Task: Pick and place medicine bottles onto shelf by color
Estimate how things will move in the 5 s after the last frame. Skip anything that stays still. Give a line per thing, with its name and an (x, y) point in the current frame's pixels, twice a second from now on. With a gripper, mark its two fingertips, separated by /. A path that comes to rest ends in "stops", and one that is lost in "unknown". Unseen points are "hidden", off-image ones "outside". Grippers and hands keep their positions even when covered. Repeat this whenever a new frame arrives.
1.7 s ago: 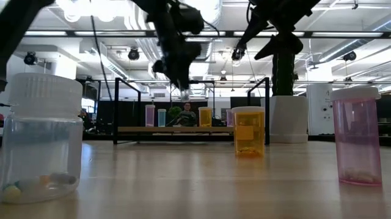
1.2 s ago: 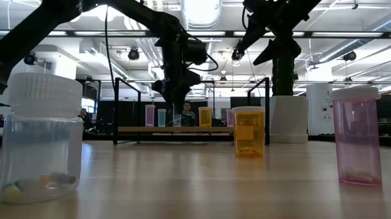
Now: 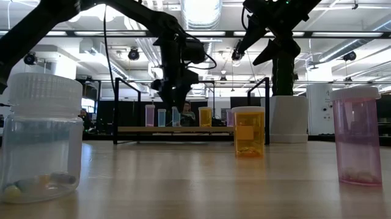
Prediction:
orange pill bottle: (249, 131) (249, 131) (249, 131) (249, 131) (249, 131) (249, 131) (249, 131) (246, 124) (235, 114) (219, 114) (202, 115)
robot's left gripper: (170, 110)/(177, 110) (164, 88)/(171, 86) (161, 39)/(168, 33) (152, 25)/(156, 12) (156, 18)/(157, 1) (150, 27)/(151, 9) (149, 28)/(150, 11) (149, 28)/(150, 11) (148, 29)/(150, 12) (126, 26)/(126, 9) (121, 27)/(123, 11)
robot's right gripper: (239, 51)/(252, 62) (239, 52)/(252, 63) (239, 50)/(249, 63) (238, 17)/(244, 40) (253, 20)/(247, 46) (256, 79)/(244, 93) (259, 100)/(243, 110) (249, 124)/(238, 125) (210, 62)/(213, 72) (194, 83)/(201, 87) (195, 108)/(203, 110)

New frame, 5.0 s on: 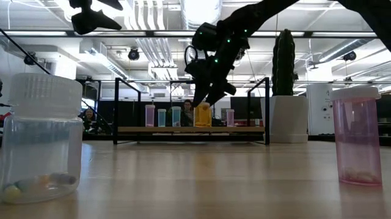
orange pill bottle: (202, 115) (217, 115) (225, 115) (229, 116) stops
robot's left gripper: (121, 27)/(123, 11) (126, 36)/(128, 21) (125, 34)/(127, 19) (124, 33)/(127, 18) (121, 27)/(122, 9) outside outside outside (113, 2)/outside (49, 5)/outside outside
robot's right gripper: (195, 108)/(203, 110) (207, 110)/(216, 111) (222, 113)/(233, 111) (210, 89)/(222, 90) (192, 64)/(201, 67) (165, 34)/(169, 44) (155, 23)/(159, 37) (172, 22)/(176, 36) (185, 36)/(188, 49) (187, 41)/(189, 54) (186, 42)/(189, 54)

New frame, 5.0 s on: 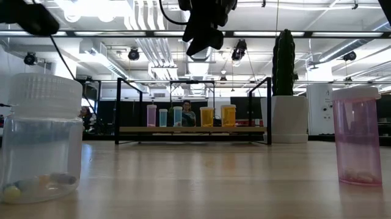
clear white-capped pill bottle: hidden hidden hidden hidden hidden (59, 49) (146, 50) (173, 80) (177, 109) (181, 116) (180, 120)
robot's left gripper: outside outside outside outside outside (62, 46)/(58, 35) (145, 51)/(148, 44) (169, 78)/(174, 76) (172, 105)/(177, 104) (175, 111)/(180, 110) (174, 110)/(183, 108)
robot's right gripper: (186, 42)/(189, 54) (187, 43)/(189, 55) (187, 43)/(189, 55) (187, 44)/(189, 56) (201, 25)/(202, 37) (216, 33)/(216, 43) (237, 62)/(241, 71) (238, 58)/(243, 68) (239, 57)/(242, 67) (240, 58)/(243, 67) (240, 54)/(244, 63)

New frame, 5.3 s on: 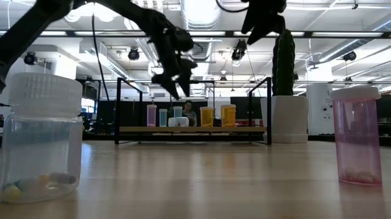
pink pill bottle: (357, 136) (357, 136) (357, 136) (357, 136) (357, 136) (357, 136) (355, 134) (232, 73) (203, 75) (206, 95) (209, 115)
robot's left gripper: (177, 96)/(185, 94) (169, 32)/(176, 25) (146, 7)/outside (129, 29)/(132, 11) (115, 50)/(119, 31) (115, 49)/(118, 30) (115, 49)/(115, 32) (99, 52)/(96, 37) (98, 50)/(98, 38) (113, 51)/(119, 39) (117, 44)/(123, 32)
robot's right gripper: (242, 34)/(247, 43) outside/(229, 10) outside outside/(324, 42) outside/(333, 91) outside/(326, 113) (363, 100)/(335, 107) (222, 47)/(223, 56) (190, 73)/(195, 76) (199, 107)/(203, 108) (205, 110)/(208, 110)

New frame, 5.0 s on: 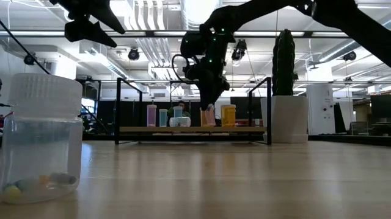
clear white-capped pill bottle: (180, 122) (180, 122) (180, 122) (180, 122) (179, 122) (179, 122) (179, 116) (176, 90) (167, 45) (160, 60) (160, 131)
robot's left gripper: (117, 44)/(123, 32) (117, 45)/(123, 34) (119, 43)/(125, 32) (118, 42)/(124, 28) (119, 42)/(124, 27) (121, 42)/(126, 27) (121, 42)/(127, 28) (124, 32)/(130, 18) (139, 5)/outside (149, 17)/(151, 4) (128, 80)/(125, 71)
robot's right gripper: (205, 110)/(208, 110) (203, 107)/(206, 108) (184, 83)/(187, 84) (184, 106)/(184, 104) (183, 121)/(183, 120) (185, 123)/(184, 122) (186, 120)/(185, 119) (182, 89)/(183, 89) (170, 30)/(169, 35) (170, 16)/(169, 21) (180, 71)/(180, 76)

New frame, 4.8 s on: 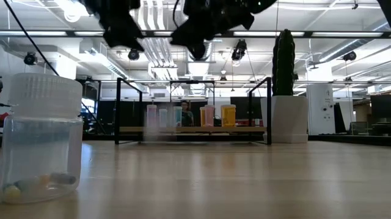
clear white-capped pill bottle: (160, 125) (161, 141) (166, 141) (165, 141) (162, 116) (158, 73) (117, 107) (79, 134) (57, 137) (32, 137) (34, 137)
robot's left gripper: (142, 50)/(142, 39) (115, 102)/(108, 92) (147, 119)/(137, 113) (160, 147)/(146, 146) (145, 134)/(140, 132) (147, 61)/(149, 55) (108, 102)/(108, 99) (71, 126)/(70, 124) (82, 116)/(81, 112) (46, 100)/(34, 90) (44, 120)/(10, 115)
robot's right gripper: (172, 35)/(171, 41) (193, 92)/(194, 96) (204, 114)/(206, 119) (202, 110)/(206, 119) (208, 104)/(211, 113) (218, 109)/(222, 116) (227, 116)/(229, 120) (225, 116)/(227, 119) (225, 116)/(227, 119) (217, 114)/(219, 116) (211, 111)/(213, 114)

